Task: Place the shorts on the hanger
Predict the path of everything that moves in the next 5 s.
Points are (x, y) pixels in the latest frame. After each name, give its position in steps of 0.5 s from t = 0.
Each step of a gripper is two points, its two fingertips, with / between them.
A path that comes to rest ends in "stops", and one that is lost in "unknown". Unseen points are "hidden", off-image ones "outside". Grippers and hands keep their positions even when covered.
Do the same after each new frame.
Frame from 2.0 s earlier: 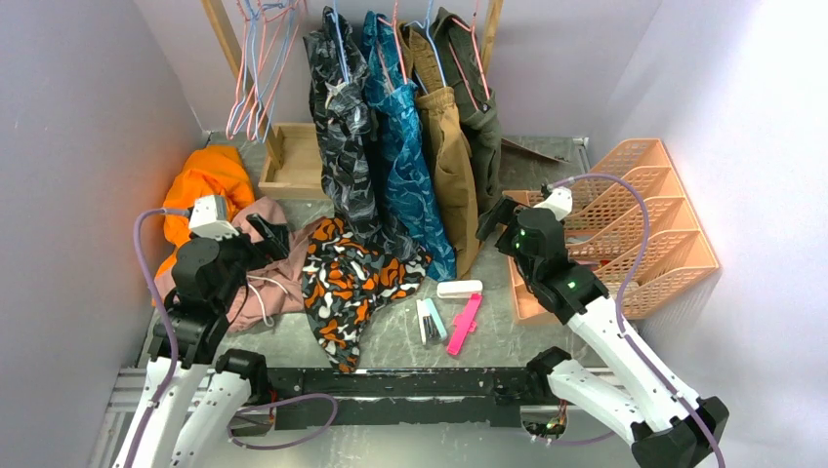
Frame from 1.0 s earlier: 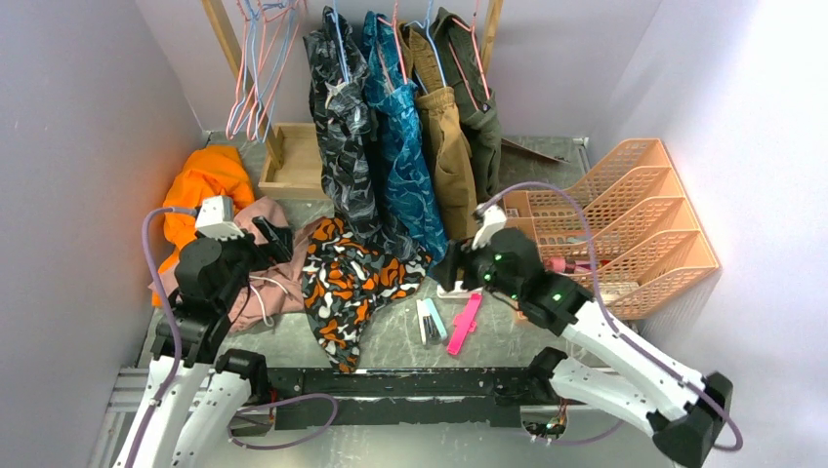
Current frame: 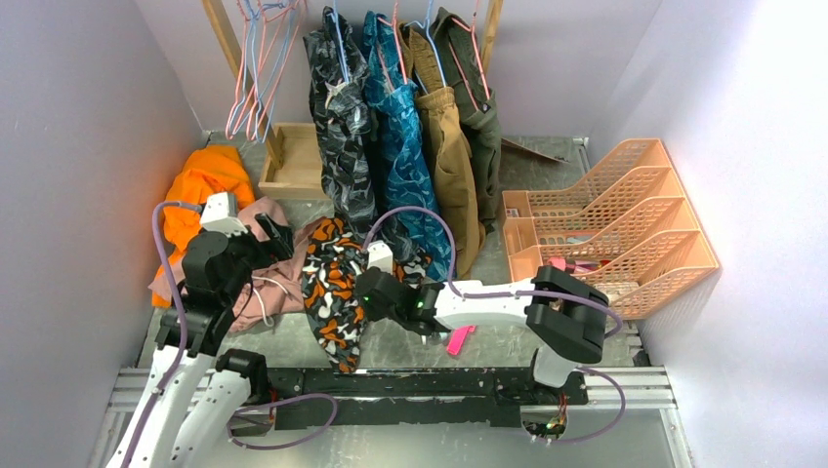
orange camouflage shorts: (349, 284) (361, 300) (403, 328) (417, 333) (407, 325) (377, 309) stops
robot's left gripper: (256, 236)/(291, 229) (239, 238)/(274, 228) (239, 238)/(275, 228) (243, 239)/(278, 228) (243, 239)/(278, 229) (220, 245)/(255, 229) (228, 245)/(264, 230) (236, 245)/(271, 231) (242, 244)/(277, 233) (284, 239)/(314, 239) (306, 260)/(332, 257)
robot's right gripper: (361, 302)/(364, 301) (366, 247)/(366, 247) (413, 294)/(433, 282) (368, 372)/(389, 333) (367, 332)/(367, 331) (406, 219)/(415, 217) (409, 261)/(431, 248) (386, 327)/(406, 304) (399, 307)/(400, 307) (439, 261)/(440, 261) (439, 261)/(439, 260)

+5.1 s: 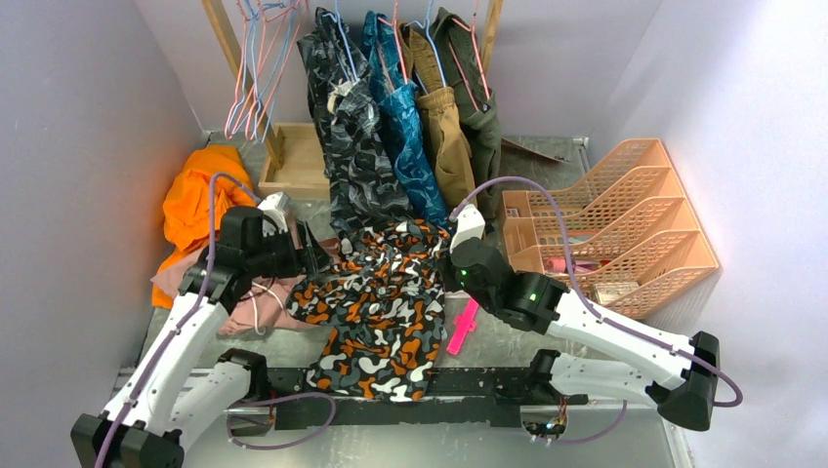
robot's left gripper: (306, 264)/(331, 260) (307, 278)/(330, 275) (315, 262)/(316, 262) (294, 244)/(294, 244) (303, 265)/(303, 265) (307, 263)/(307, 263) (306, 263)/(306, 263) (305, 263)/(306, 263) (306, 268)/(307, 268) (315, 270)/(315, 270) (317, 267)/(317, 267)
robot's right gripper: (439, 260)/(439, 260) (439, 260)/(439, 259) (426, 250)/(427, 250) (437, 221)/(437, 221) (439, 253)/(454, 253) (412, 312)/(429, 299) (402, 355)/(421, 337) (398, 308)/(425, 296) (400, 269)/(424, 264) (403, 266)/(426, 262) (408, 289)/(427, 280)

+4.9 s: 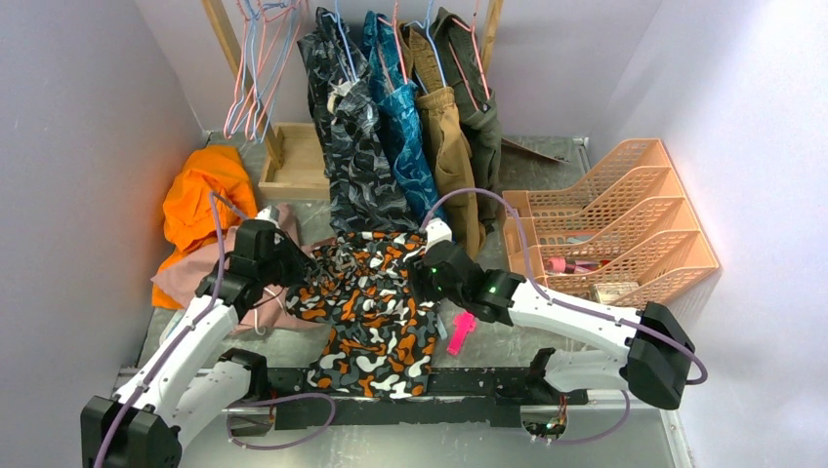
orange camouflage shorts: (370, 313) (370, 313) (370, 313) (364, 271) (347, 264) (339, 256) (337, 244) (346, 234) (369, 269) (370, 279) (363, 279)
robot's left gripper: (317, 267)/(317, 267) (316, 266)/(316, 265) (315, 265)/(315, 265) (281, 216)/(281, 216) (253, 214)/(253, 214) (125, 167)/(125, 168) (211, 159)/(211, 160) (211, 169)/(211, 169) (281, 247)/(281, 247) (296, 262)/(296, 262) (264, 211)/(264, 212)
robot's right gripper: (408, 285)/(428, 277) (411, 288)/(428, 280) (418, 273)/(422, 271) (421, 192)/(422, 192) (423, 195)/(423, 195) (510, 121)/(510, 120) (413, 159)/(413, 158) (441, 164)/(441, 164) (426, 252)/(427, 252) (430, 277)/(430, 277) (427, 227)/(427, 226)

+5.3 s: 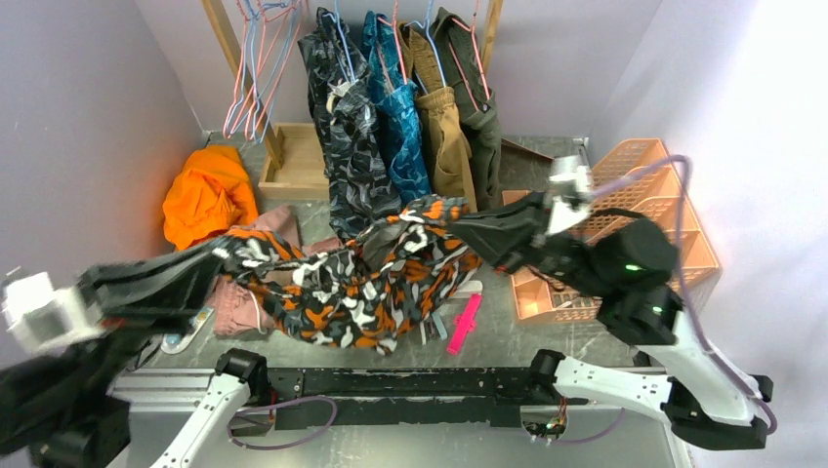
orange camouflage shorts: (358, 279) (375, 310) (376, 314) (373, 274) (372, 278) (370, 295) (369, 313) stops
robot's left gripper: (229, 232)/(229, 232) (298, 224)/(298, 224) (306, 246)/(306, 246) (294, 203)/(295, 203) (292, 210)/(293, 211) (318, 271)/(318, 271) (322, 278)/(325, 277) (314, 281)/(333, 273) (292, 255)/(317, 248) (267, 249)/(296, 246) (239, 203)/(273, 195)
robot's right gripper: (441, 217)/(441, 217) (431, 247)/(431, 247) (442, 261)/(442, 261) (439, 229)/(439, 229) (445, 238)/(445, 238) (444, 279)/(444, 279) (441, 284)/(443, 283) (432, 285)/(450, 281) (426, 275)/(454, 265) (425, 269)/(451, 261) (374, 231)/(399, 217)

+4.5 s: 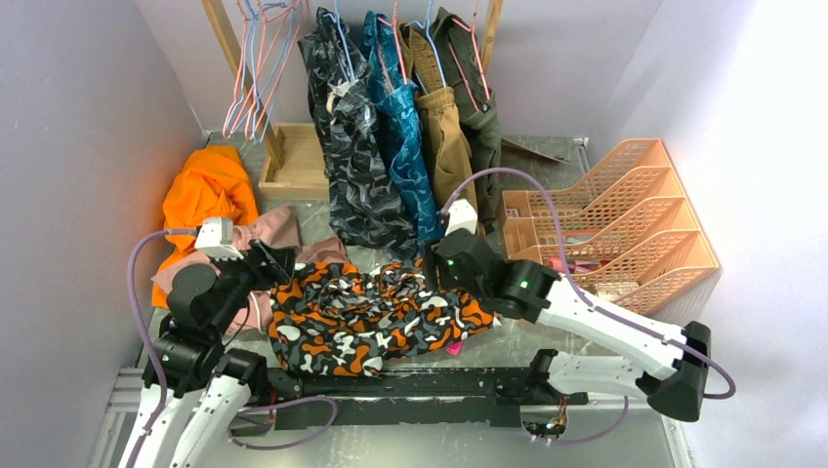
pink wire hanger: (242, 67) (242, 67) (242, 67) (242, 67) (244, 67) (257, 67) (265, 65) (257, 67) stops
robot's left gripper: (266, 248)/(295, 246) (237, 195)/(272, 187) (196, 102)/(231, 89) (209, 124)/(238, 110) (224, 113)/(251, 100) (269, 108)/(287, 103) (240, 112)/(268, 106) (235, 97)/(260, 89) (248, 96)/(261, 91) (250, 99)/(262, 95) (254, 101)/(264, 99)
robot's right gripper: (423, 266)/(449, 258) (373, 232)/(397, 217) (373, 257)/(394, 241) (382, 265)/(401, 249) (390, 267)/(410, 252) (392, 264)/(413, 249) stops

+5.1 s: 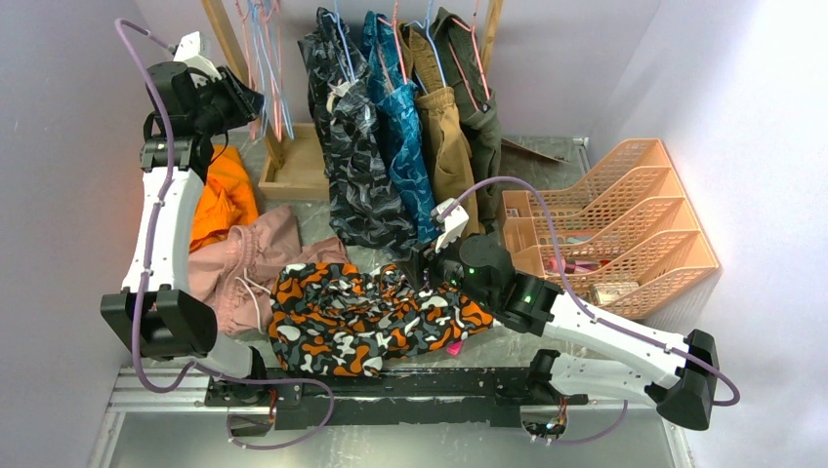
pink wire hanger: (250, 67) (247, 64) (248, 61) (235, 62) (209, 77) (172, 131) (228, 99) (295, 123) (345, 149) (333, 163) (323, 175)
robot's left gripper: (256, 102)/(265, 100) (262, 96)/(262, 96) (263, 89)/(264, 89) (241, 92)/(241, 92) (221, 140)/(222, 140) (200, 203)/(200, 203) (226, 195)/(226, 195) (281, 179)/(281, 179) (307, 216)/(307, 217) (298, 229)/(299, 230) (293, 240)/(293, 240)
robot's right gripper: (397, 261)/(418, 247) (397, 260)/(419, 247) (398, 261)/(419, 247) (399, 262)/(420, 248) (404, 266)/(425, 253) (410, 267)/(431, 253) (407, 263)/(428, 248) (414, 264)/(435, 249) (386, 236)/(401, 213) (316, 231)/(343, 215) (287, 218)/(317, 206)

